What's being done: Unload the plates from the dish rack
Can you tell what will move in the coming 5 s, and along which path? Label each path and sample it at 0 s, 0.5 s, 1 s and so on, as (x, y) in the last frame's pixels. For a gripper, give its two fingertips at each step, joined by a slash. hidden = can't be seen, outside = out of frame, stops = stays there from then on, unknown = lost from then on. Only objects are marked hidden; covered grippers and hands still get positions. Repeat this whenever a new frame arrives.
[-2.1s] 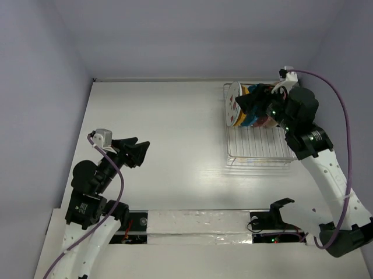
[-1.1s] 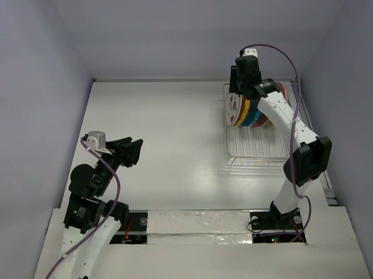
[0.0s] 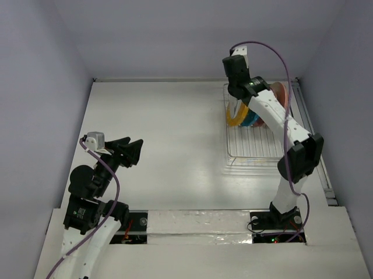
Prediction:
white plate with watermelon pattern: (235, 98) (200, 92) (149, 122) (136, 125) (139, 127) stops
yellow dotted plate: (239, 105) (239, 105) (239, 105) (239, 105) (239, 105) (239, 105) (239, 105) (240, 105) (244, 100) (234, 97) (204, 113)
right gripper: (234, 96)/(238, 97) (210, 85)/(212, 90) (159, 115)/(162, 117) (146, 118)/(152, 122) (152, 116)/(164, 120) (193, 108)/(201, 110) (240, 103)/(251, 107) (242, 105)/(249, 108) (249, 100)/(253, 102) (244, 98)/(247, 101) (215, 109)/(218, 112)

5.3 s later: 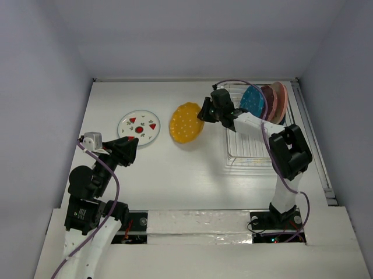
blue dotted plate: (251, 105) (251, 105) (251, 105) (251, 105) (251, 105) (250, 105) (258, 94) (213, 92) (185, 119) (185, 122) (188, 127)
right gripper: (198, 116)/(200, 119) (198, 124)/(206, 128) (197, 124)/(207, 126) (237, 107)/(246, 112) (248, 106)/(257, 110) (249, 107)/(254, 109) (260, 100)/(264, 103) (223, 94)/(227, 99) (194, 117)/(198, 120) (194, 120)/(198, 123) (195, 127)/(204, 130)

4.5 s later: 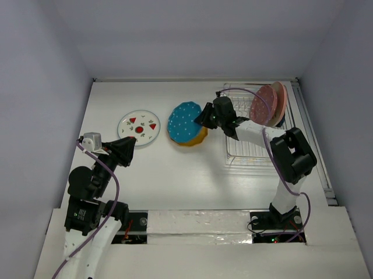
pink dotted plate: (263, 106) (263, 106) (263, 106) (263, 106) (263, 106) (263, 105) (266, 105) (231, 98) (196, 111) (187, 121) (188, 123)
right gripper: (194, 120)/(198, 123) (195, 127)/(204, 130) (207, 122)/(216, 124) (243, 110)/(252, 115) (260, 107)/(268, 113) (262, 111)/(268, 115) (266, 114)/(269, 117) (237, 105)/(241, 110) (204, 115)/(207, 118) (195, 124)/(199, 127) (192, 124)/(202, 130)

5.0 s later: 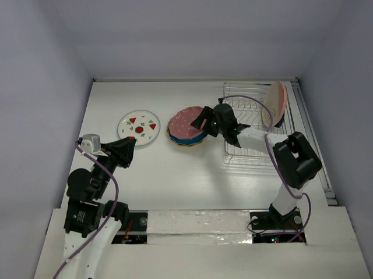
cream and pink plate with twig motif: (275, 105) (275, 105) (275, 105) (275, 105) (275, 105) (277, 105) (265, 97) (199, 103) (145, 120) (138, 124) (140, 124)
right gripper: (192, 124)/(202, 130) (199, 124)/(206, 130) (239, 110)/(247, 118) (268, 100)/(278, 107) (273, 102)/(282, 107) (276, 103)/(281, 107) (269, 100)/(273, 103) (208, 100)/(212, 104) (154, 113)/(158, 116) (146, 117)/(154, 121) (147, 118)/(158, 122)

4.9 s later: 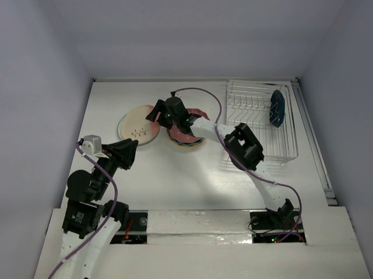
left gripper: (131, 138)/(138, 141) (131, 138)/(138, 141) (131, 138)/(138, 141) (127, 136)/(139, 137) (121, 129)/(137, 136) (124, 123)/(131, 132) (126, 124)/(129, 131) (127, 127)/(129, 131) (126, 127)/(127, 130) (122, 126)/(125, 132) (116, 117)/(121, 125)
right gripper: (146, 118)/(157, 123) (152, 118)/(161, 121) (158, 119)/(166, 120) (161, 122)/(168, 123) (170, 107)/(177, 116) (178, 123)/(188, 132) (180, 128)/(192, 138) (180, 127)/(192, 138) (180, 128)/(192, 138) (181, 128)/(193, 138) (200, 122)/(208, 137)

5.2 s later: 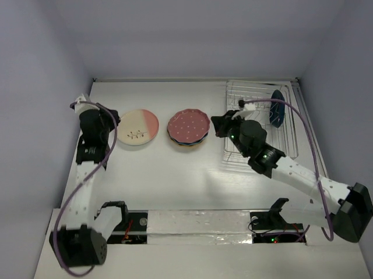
dark blue leaf-shaped plate: (277, 108) (277, 108) (278, 108) (278, 109) (276, 108) hidden (231, 110) (184, 163) (175, 170) stops
left gripper: (113, 112)/(119, 120) (124, 135)/(136, 134) (139, 140)/(150, 143) (141, 143)/(152, 147) (142, 144)/(153, 149) (142, 144)/(153, 148) (136, 142)/(153, 146) (128, 140)/(149, 142) (123, 137)/(144, 137) stops
right gripper: (212, 118)/(217, 135) (274, 112)/(282, 118) (268, 98)/(277, 105) (268, 99)/(276, 104) (260, 101)/(265, 104) (259, 93)/(263, 97) (236, 110)/(239, 115) (193, 153)/(196, 157) (184, 159)/(187, 164) (185, 158)/(193, 163) (188, 162)/(200, 159)

